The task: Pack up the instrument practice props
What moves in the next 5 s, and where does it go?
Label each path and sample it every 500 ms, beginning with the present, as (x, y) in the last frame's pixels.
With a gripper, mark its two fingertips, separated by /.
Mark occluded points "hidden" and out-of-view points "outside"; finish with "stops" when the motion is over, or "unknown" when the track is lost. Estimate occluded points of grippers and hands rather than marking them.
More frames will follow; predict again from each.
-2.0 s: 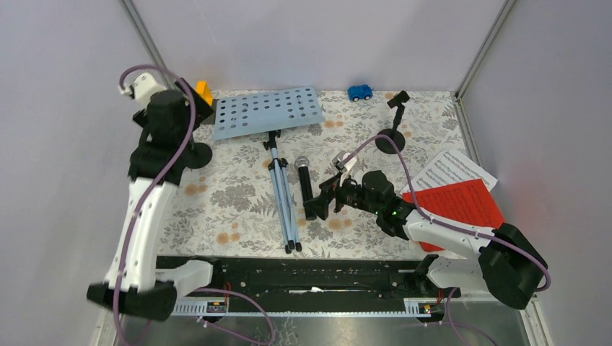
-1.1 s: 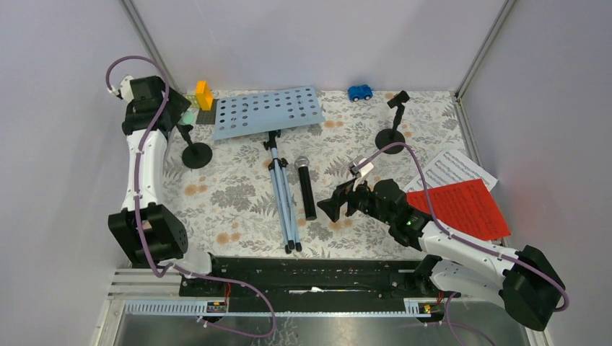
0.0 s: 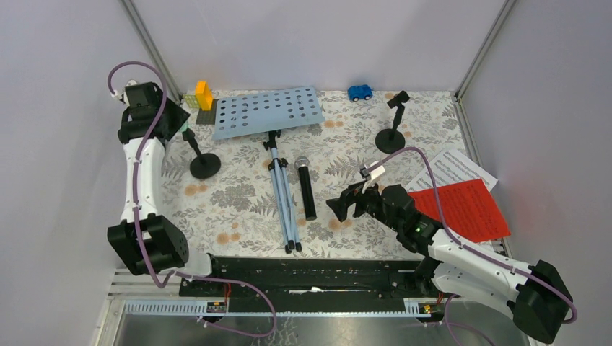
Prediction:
mint green microphone: (181, 123) (204, 117) (293, 122) (353, 161) (372, 174) (366, 175) (359, 176) stops
black round-base microphone stand: (200, 156) (226, 162) (285, 167) (338, 192) (357, 201) stops
robot's left gripper: (177, 126)/(186, 114) (202, 126)/(214, 118) (278, 127)/(292, 126) (355, 163)/(366, 168) (359, 173)/(368, 181) (344, 151)/(364, 171) (301, 176)/(318, 198) (320, 193)/(330, 217) (336, 183)/(346, 208) (338, 179)/(351, 206) (350, 178)/(360, 196)
robot's right gripper: (327, 200)/(348, 187) (328, 201)/(348, 187) (342, 191)/(365, 179) (387, 173)/(416, 170) (374, 183)/(404, 169) (360, 196)/(382, 170) (354, 205)/(367, 173) (347, 195)/(353, 163) (342, 191)/(345, 164) (341, 185)/(342, 170) (341, 185)/(342, 170)

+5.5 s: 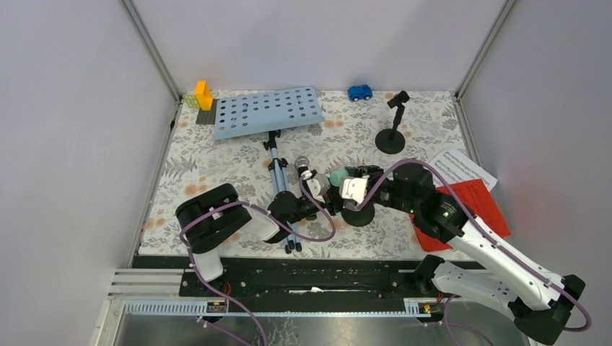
mint green microphone: (358, 176) (375, 146) (353, 127) (325, 137) (323, 172) (324, 191) (322, 191) (320, 188) (318, 187) (321, 187) (326, 186)
robot's left gripper: (357, 185)/(361, 191) (355, 176)/(366, 195) (347, 168)/(362, 190) (284, 179)/(309, 187) (234, 186)/(263, 186) (224, 187)/(255, 186) (226, 187)/(257, 187) (228, 188)/(259, 189) (228, 188)/(259, 188) (227, 184)/(257, 182) (227, 184)/(258, 182)
robot's right gripper: (342, 184)/(345, 168) (355, 150)/(365, 133) (342, 119)/(355, 104) (314, 111)/(329, 106) (309, 146)/(322, 144) (314, 168)/(326, 166) (318, 167)/(330, 165) (309, 166)/(331, 164) (330, 139)/(359, 130) (361, 184)/(386, 175) (357, 176)/(377, 178)

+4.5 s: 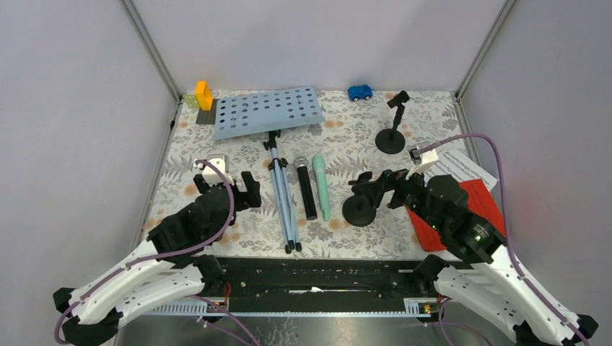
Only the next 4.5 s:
black round-base microphone stand: (359, 202) (359, 202) (359, 199) (364, 180) (360, 150) (352, 132) stops
robot's right gripper: (359, 184)/(384, 177) (358, 174)/(377, 177) (358, 170)/(367, 172) (361, 151)/(372, 153) (361, 111)/(370, 115) (352, 94)/(360, 99) (347, 91)/(366, 101) (361, 94)/(386, 101) (371, 169)/(396, 166) (377, 191)/(401, 185)

